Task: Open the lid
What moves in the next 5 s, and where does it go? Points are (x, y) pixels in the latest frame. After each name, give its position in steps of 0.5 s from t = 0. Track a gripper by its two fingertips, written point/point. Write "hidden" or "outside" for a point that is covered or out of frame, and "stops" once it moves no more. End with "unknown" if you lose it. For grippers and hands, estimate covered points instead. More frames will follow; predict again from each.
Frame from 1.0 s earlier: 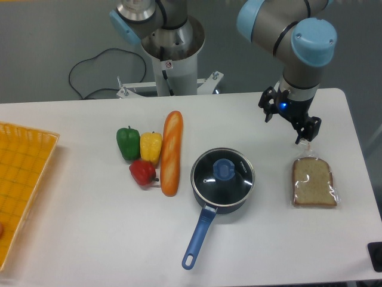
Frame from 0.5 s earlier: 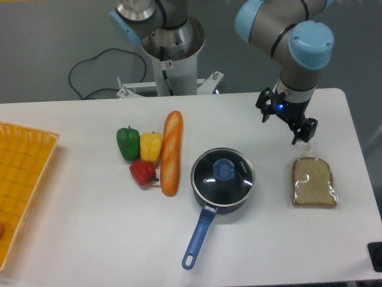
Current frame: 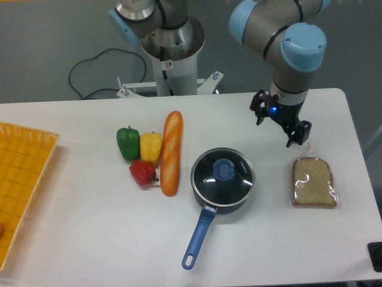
gripper: (289, 144)/(261, 123) (279, 151)/(252, 130) (274, 151)/(246, 131) (262, 157)/(236, 135) (251, 165)/(227, 143) (248, 166)/(219, 148) (240, 174)/(210, 158) (243, 176)/(213, 161) (242, 178)/(212, 162) stops

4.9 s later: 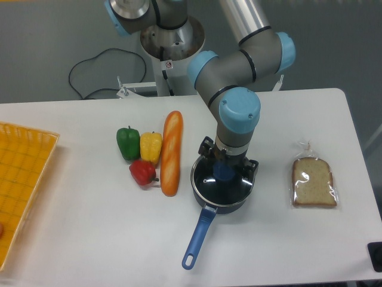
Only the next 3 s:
gripper: (240, 178)/(211, 163) (239, 179)/(211, 164) (237, 179)/(212, 165) (235, 178)/(214, 166) (234, 177)/(215, 167) (234, 174)/(215, 164) (237, 169)/(217, 159)

